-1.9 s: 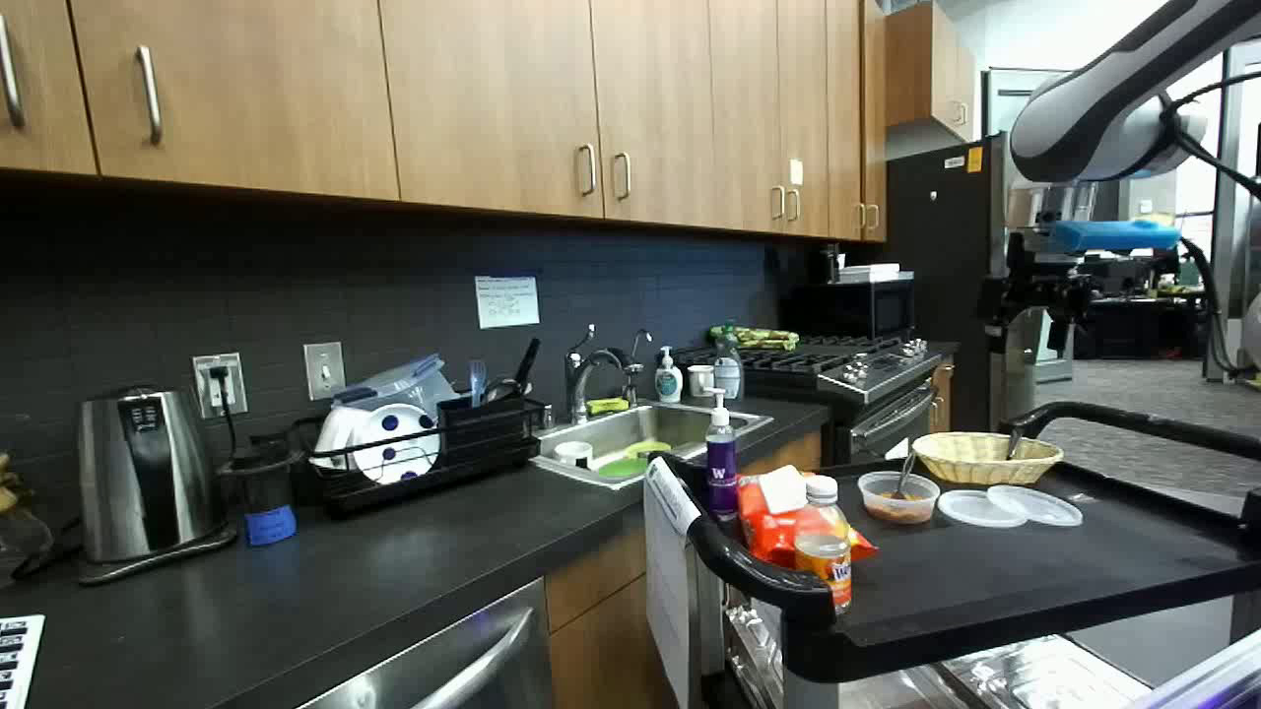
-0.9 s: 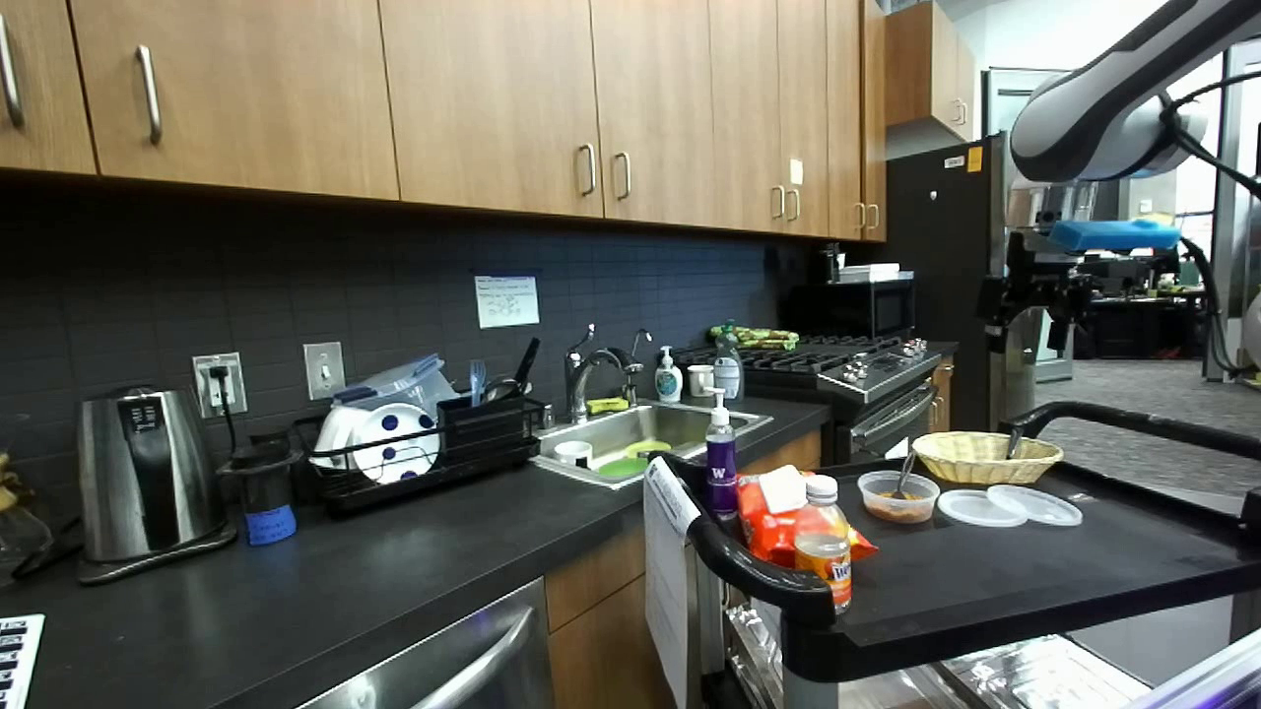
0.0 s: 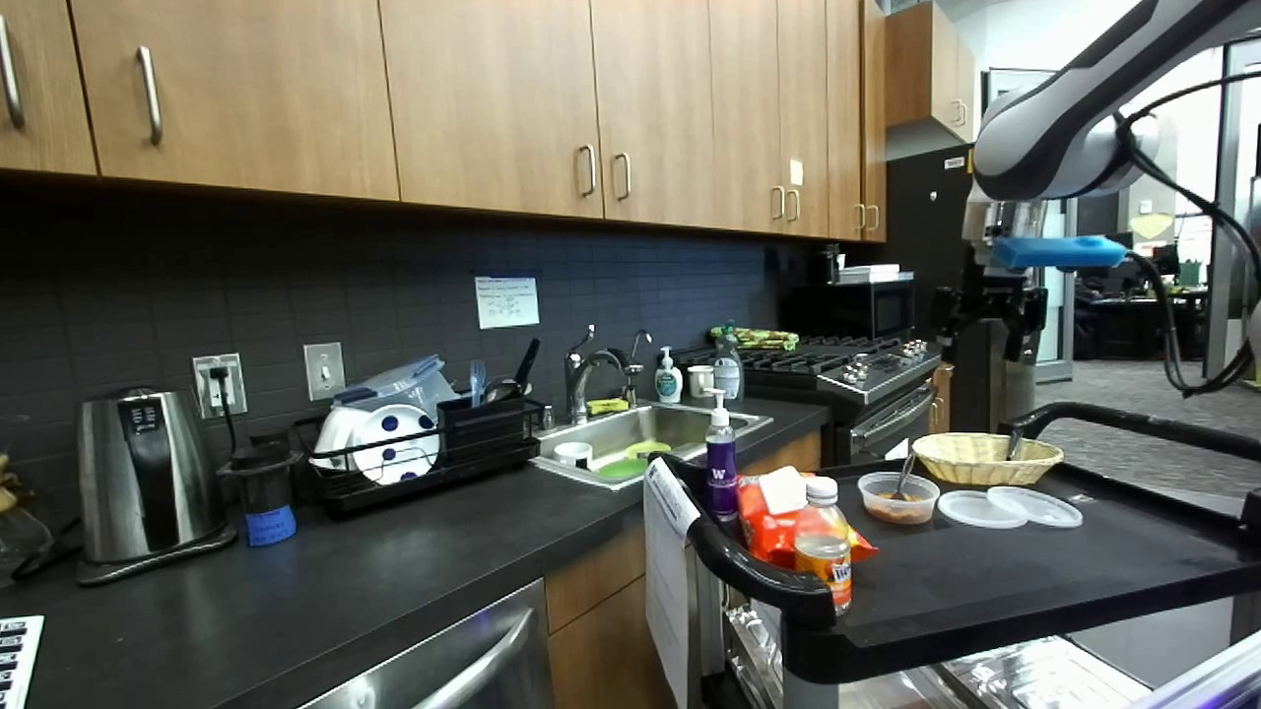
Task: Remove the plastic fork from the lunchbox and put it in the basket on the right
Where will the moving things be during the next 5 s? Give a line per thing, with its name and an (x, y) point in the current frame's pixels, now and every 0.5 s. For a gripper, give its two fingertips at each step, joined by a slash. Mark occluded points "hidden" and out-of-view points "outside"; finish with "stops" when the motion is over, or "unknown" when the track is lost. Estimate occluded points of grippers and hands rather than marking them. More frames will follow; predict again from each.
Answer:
gripper: (1006, 362)/(948, 364) (948, 396)/(885, 395) (959, 424)/(893, 423) (957, 448)/(892, 445) (950, 451)/(887, 446) (950, 451)/(887, 446) (946, 448)/(884, 443) (932, 436)/(874, 433) (929, 444)/(874, 442) (940, 461)/(884, 460) (925, 476)/(893, 475)

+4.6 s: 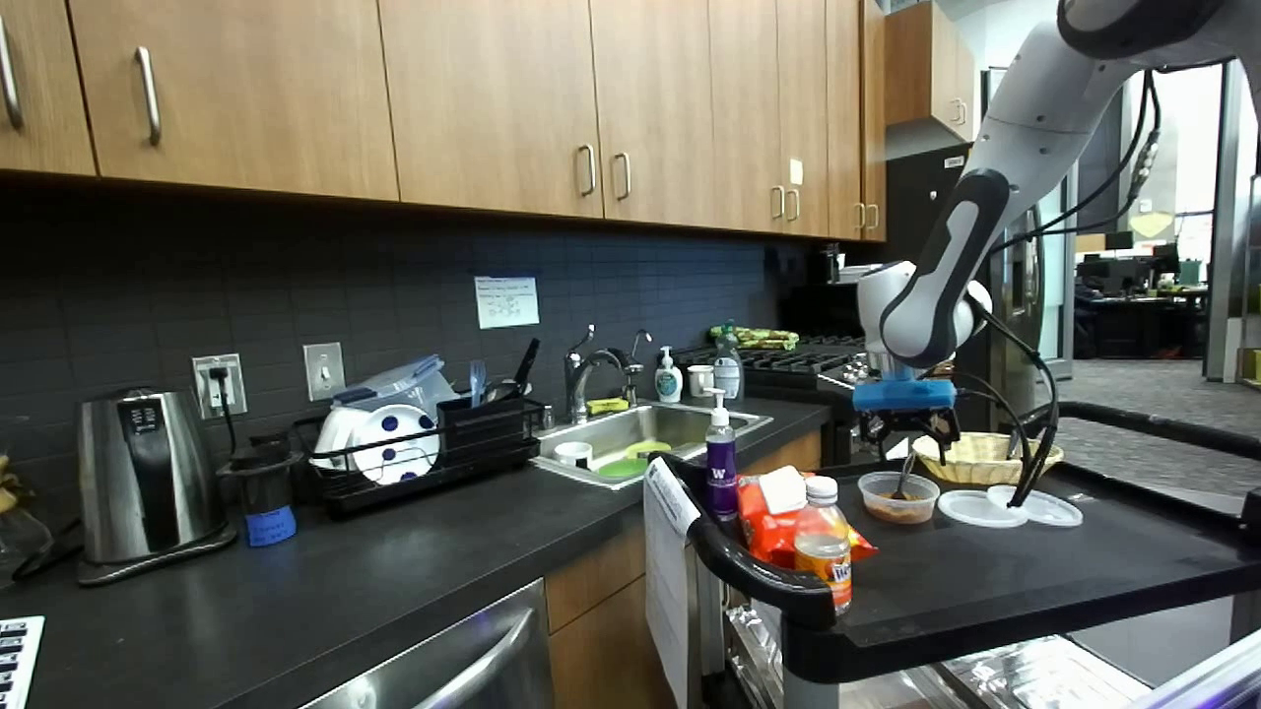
plastic fork: (904, 475) (903, 475) (901, 475) (899, 466) (902, 458) (905, 463) (906, 464) (914, 435) (931, 413) (952, 408) (966, 424)
gripper: (941, 464)/(886, 463) (920, 476)/(895, 475) (913, 473)/(904, 472) (906, 454)/(897, 453) (907, 423)/(898, 423) (912, 440)/(903, 440) (910, 435)/(900, 436) (925, 416)/(916, 415) (948, 400)/(939, 399) (969, 398)/(961, 396) (993, 409)/(985, 408)

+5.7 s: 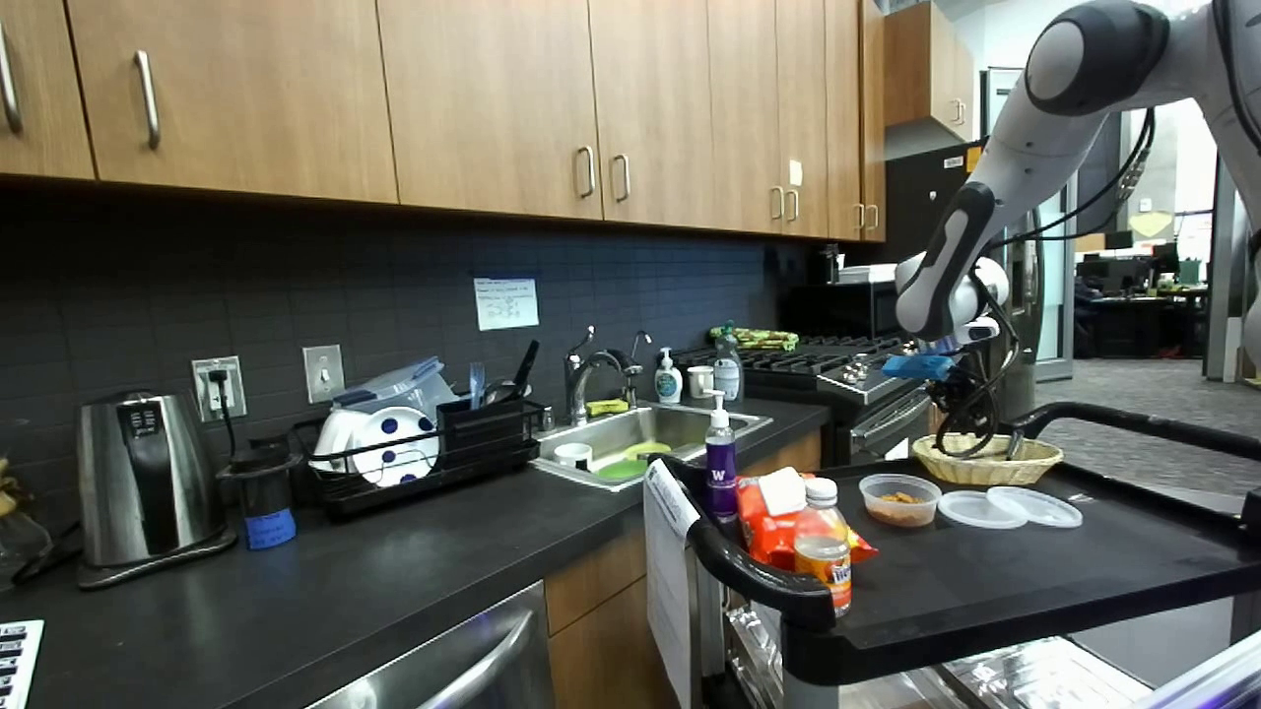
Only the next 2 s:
gripper: (981, 436)/(968, 433) (987, 424)/(952, 419) (954, 408)/(905, 404) (933, 401)/(879, 400) (930, 393)/(877, 397)

